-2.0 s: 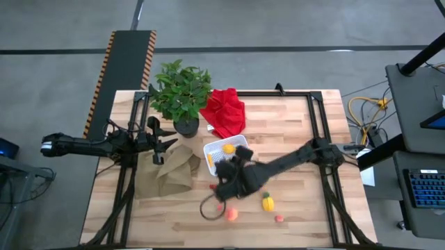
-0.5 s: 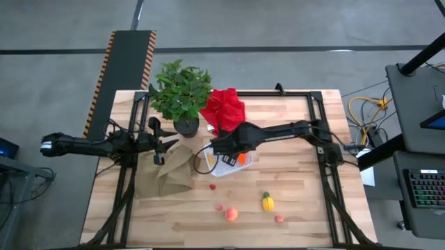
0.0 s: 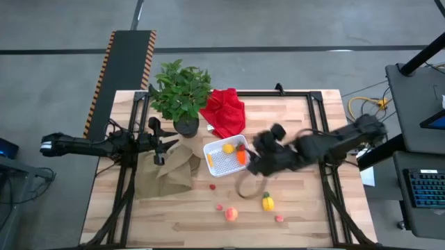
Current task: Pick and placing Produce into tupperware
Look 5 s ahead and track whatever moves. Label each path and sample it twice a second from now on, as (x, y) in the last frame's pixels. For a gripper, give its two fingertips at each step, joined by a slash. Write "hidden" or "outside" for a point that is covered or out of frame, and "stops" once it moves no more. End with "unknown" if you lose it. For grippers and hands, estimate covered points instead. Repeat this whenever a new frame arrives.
yellow toy pineapple: (268, 202) (268, 202) (268, 202) (268, 202) hidden hidden hidden hidden hidden (252, 190) (248, 197)
robot's right gripper: (246, 147)/(253, 137) (264, 180)/(270, 172) (270, 194)/(280, 190) (266, 203)/(280, 198) (260, 206)/(276, 200) (258, 207)/(274, 201) (260, 206)/(273, 201) (262, 205)/(270, 202) (261, 201)/(268, 198) (248, 190)/(253, 185) (247, 200)/(251, 193)

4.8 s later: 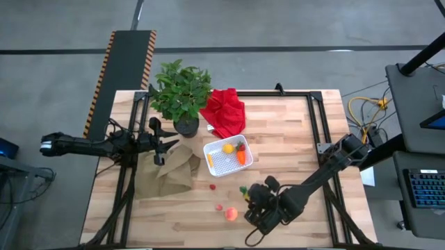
yellow toy pineapple: (248, 195) (248, 198) (242, 171) (235, 150) (234, 153) hidden (228, 159) (225, 166) stops
robot's right gripper: (246, 198)/(250, 192) (248, 202)/(250, 195) (243, 175)/(244, 168) (237, 153)/(239, 146) (234, 151)/(236, 145) (233, 154)/(235, 146) (233, 153)/(236, 143) (232, 155)/(237, 142) (238, 177)/(241, 163) (262, 208)/(264, 194) (283, 221)/(282, 206)

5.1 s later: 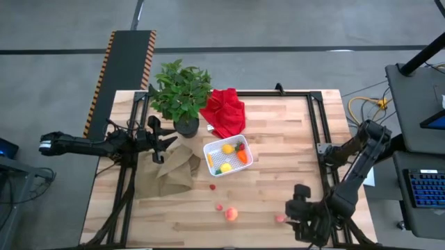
small pink fruit: (279, 218) (279, 218) (279, 218) (279, 218) (279, 218) (279, 218) hidden hidden hidden hidden (229, 160)
robot's right gripper: (286, 221)/(286, 207) (283, 224)/(284, 211) (279, 227)/(280, 215) (278, 224)/(280, 213) (277, 222)/(279, 212) (278, 218)/(278, 214) (259, 193)/(260, 191) (241, 152)/(241, 151) (231, 145)/(232, 143) (232, 147)/(235, 139) (235, 156)/(237, 144)

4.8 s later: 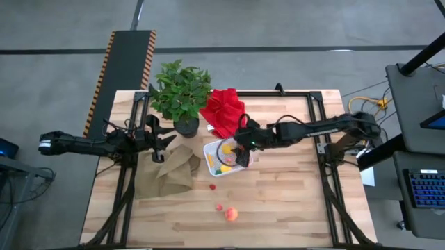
robot's right gripper: (231, 150)/(235, 140) (254, 175)/(253, 163) (255, 179)/(254, 170) (244, 212)/(239, 193) (233, 223)/(229, 204) (230, 223)/(227, 205) (230, 223)/(227, 205) (229, 219)/(228, 207) stops

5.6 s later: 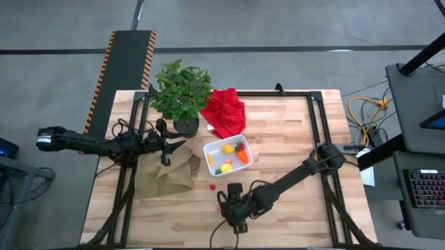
small pink fruit: (228, 161) hidden hidden (228, 161) (225, 161) (217, 162) stops
robot's right gripper: (228, 215)/(227, 205) (224, 191)/(223, 180) (230, 158)/(231, 148) (237, 158)/(238, 149) (236, 161)/(237, 148) (229, 170)/(227, 154) (265, 159)/(264, 142) (281, 148)/(281, 132) (282, 134)/(282, 134) stops

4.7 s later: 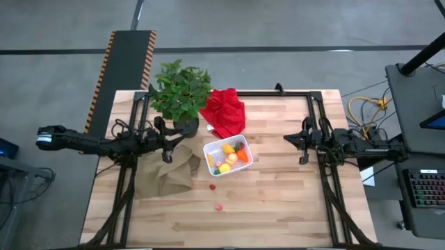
robot's left gripper: (182, 129)/(183, 134) (196, 138)/(196, 151) (202, 158)/(201, 170) (206, 174)/(206, 185) (210, 184)/(209, 195) (214, 182)/(213, 192) (216, 184)/(215, 194) (216, 186)/(215, 195) stops

